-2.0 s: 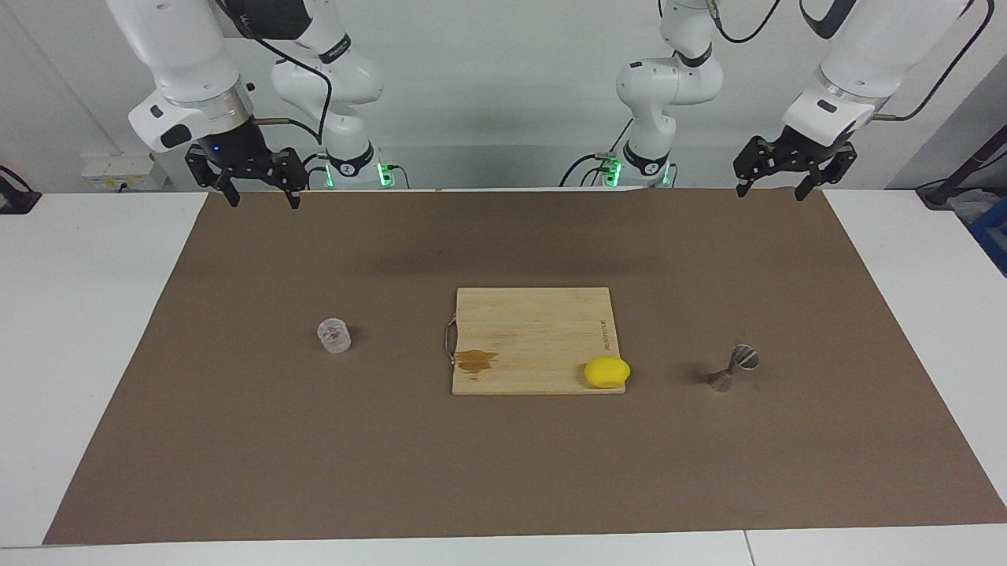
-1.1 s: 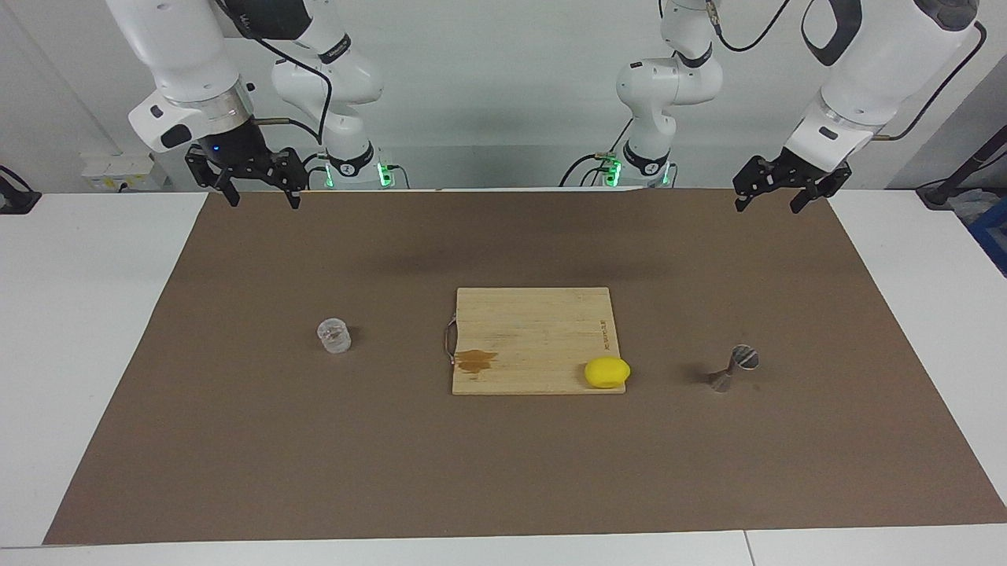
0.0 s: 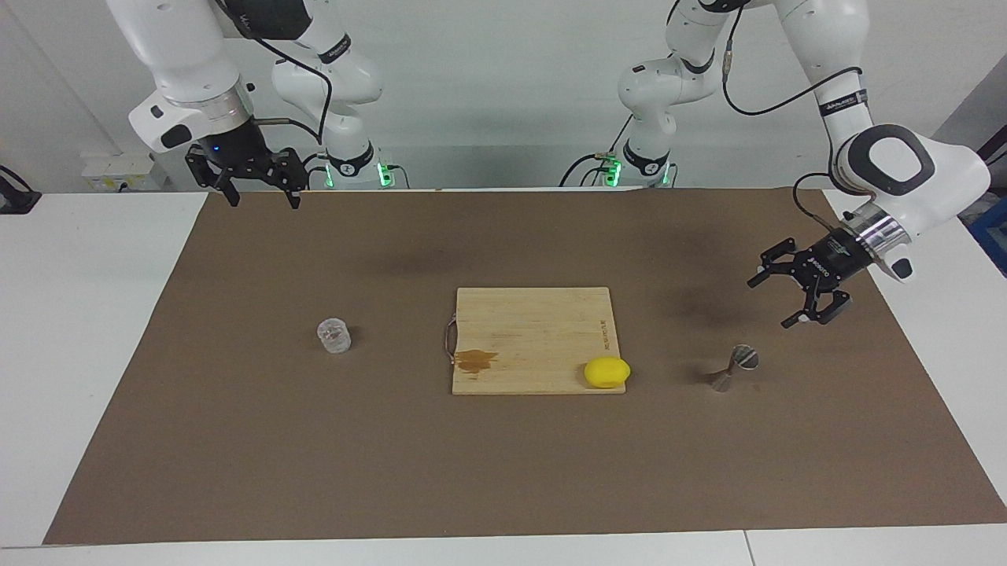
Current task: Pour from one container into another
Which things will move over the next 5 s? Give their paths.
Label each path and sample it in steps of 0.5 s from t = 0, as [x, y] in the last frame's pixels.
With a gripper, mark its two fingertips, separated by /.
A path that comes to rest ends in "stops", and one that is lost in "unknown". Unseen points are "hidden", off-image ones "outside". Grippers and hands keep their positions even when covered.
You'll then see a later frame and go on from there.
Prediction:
metal jigger: [733, 368] [733, 368] [733, 368] [733, 368] [733, 368] [733, 369] [715, 367] [574, 335] [539, 334] [510, 335] [485, 336]
robot's left gripper: [786, 323]/[754, 286] [797, 343]/[758, 308] [778, 366]/[738, 331] [772, 374]/[733, 342] [767, 375]/[732, 348] [759, 373]/[737, 355] [724, 363]/[703, 340] [592, 336]/[577, 312] [512, 333]/[498, 311] [492, 341]/[480, 320] [488, 343]/[476, 322]

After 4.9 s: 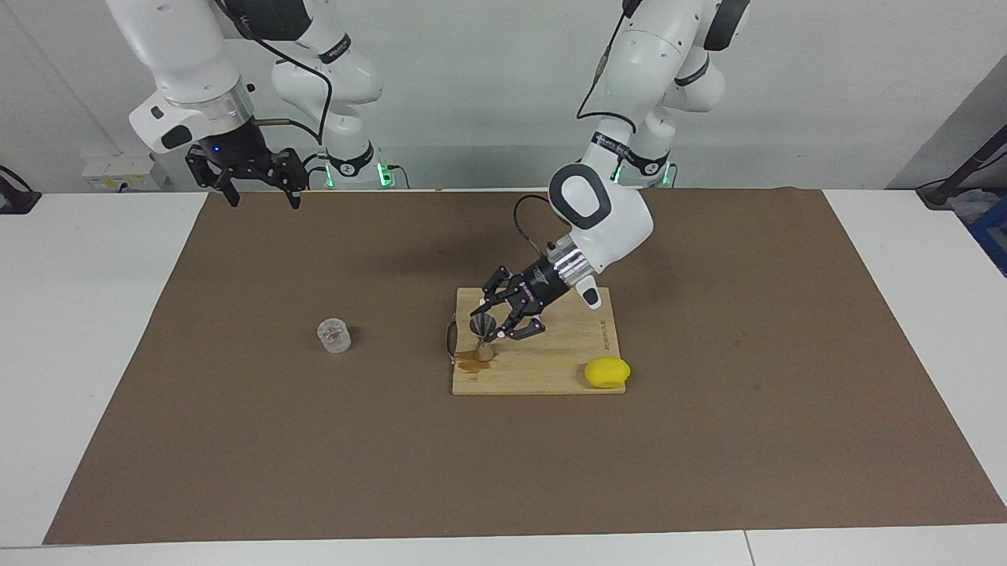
robot's left gripper: [489, 343]/[476, 322] [490, 346]/[477, 323] [501, 345]/[477, 306] [564, 330]/[536, 293] [656, 332]/[640, 303] [713, 301]/[731, 278] [722, 248]/[772, 244] [731, 221]/[784, 219] [736, 217]/[787, 217] [740, 210]/[792, 209] [742, 211]/[793, 210]
robot's right gripper: [238, 202]/[294, 204] [238, 201]/[293, 208] [239, 199]/[291, 210] [246, 211]/[284, 234] [253, 252]/[272, 284] [265, 297]/[270, 334] [293, 323]/[291, 363] [308, 329]/[304, 368] [322, 332]/[318, 369] [336, 332]/[332, 369] [345, 340]/[342, 360]

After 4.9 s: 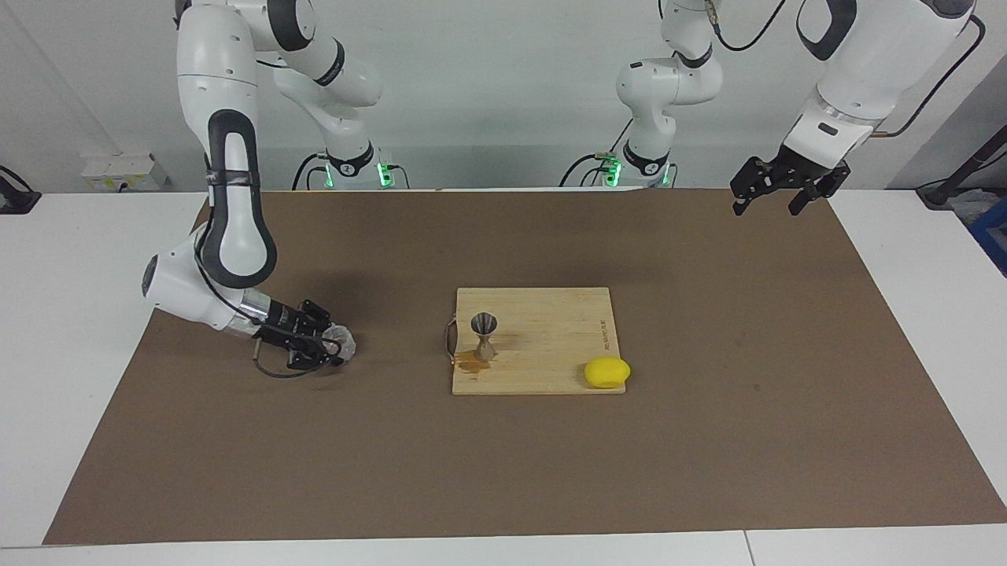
small clear glass: [340, 343] [355, 345] [388, 346] [424, 342] [456, 339] [466, 335] [465, 333] [459, 335] stops
robot's right gripper: [343, 336]/[340, 363] [347, 340]/[344, 359] [391, 343]/[388, 364] [426, 341]/[424, 363] [449, 340]/[450, 362] [458, 337]/[461, 358] [450, 338]/[454, 359] [447, 335]/[455, 355] [448, 332]/[458, 351] stops

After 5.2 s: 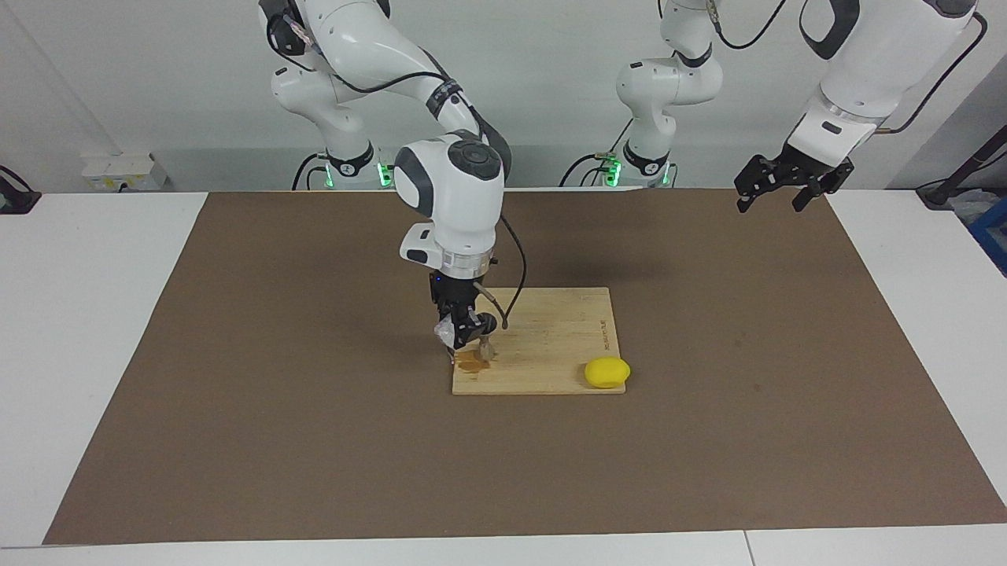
small clear glass: [453, 329] [452, 325] [452, 325] [451, 322] [445, 323] [395, 337] [336, 345] [327, 345] stops
robot's right gripper: [445, 328]/[457, 346] [443, 324]/[456, 342] [444, 322]/[456, 341] [445, 320]/[456, 339] [433, 324]/[438, 346] [372, 340]/[372, 362] [336, 342]/[335, 363] [330, 341]/[329, 361] [327, 340]/[326, 359] [315, 328]/[311, 361] [290, 299]/[305, 329]

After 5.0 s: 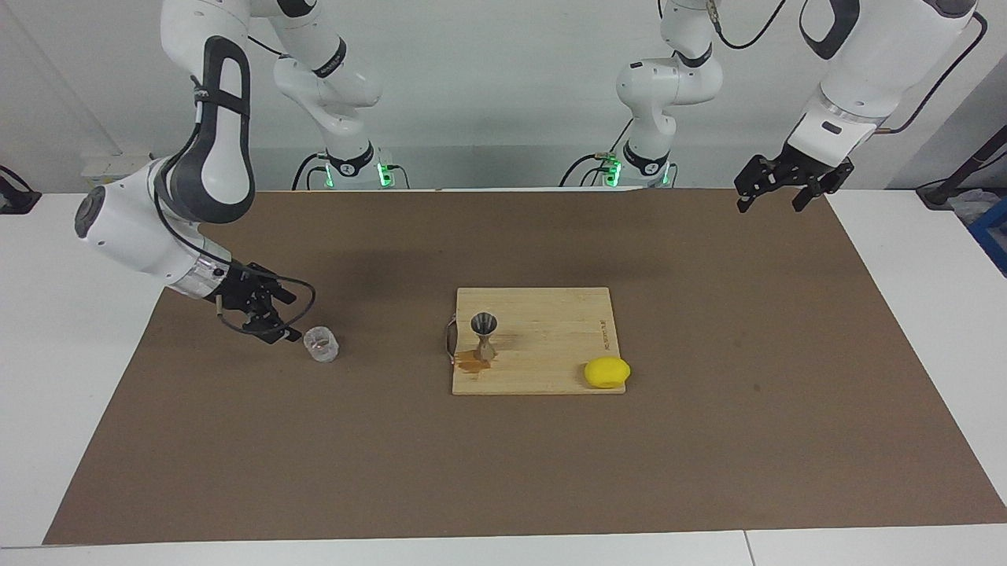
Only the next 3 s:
robot's right gripper: [290, 299]/[307, 328] [290, 288]/[328, 304] [263, 257]/[309, 271] [224, 224]/[275, 238] [218, 211]/[271, 221] [230, 211]/[285, 216] [230, 209]/[285, 214]

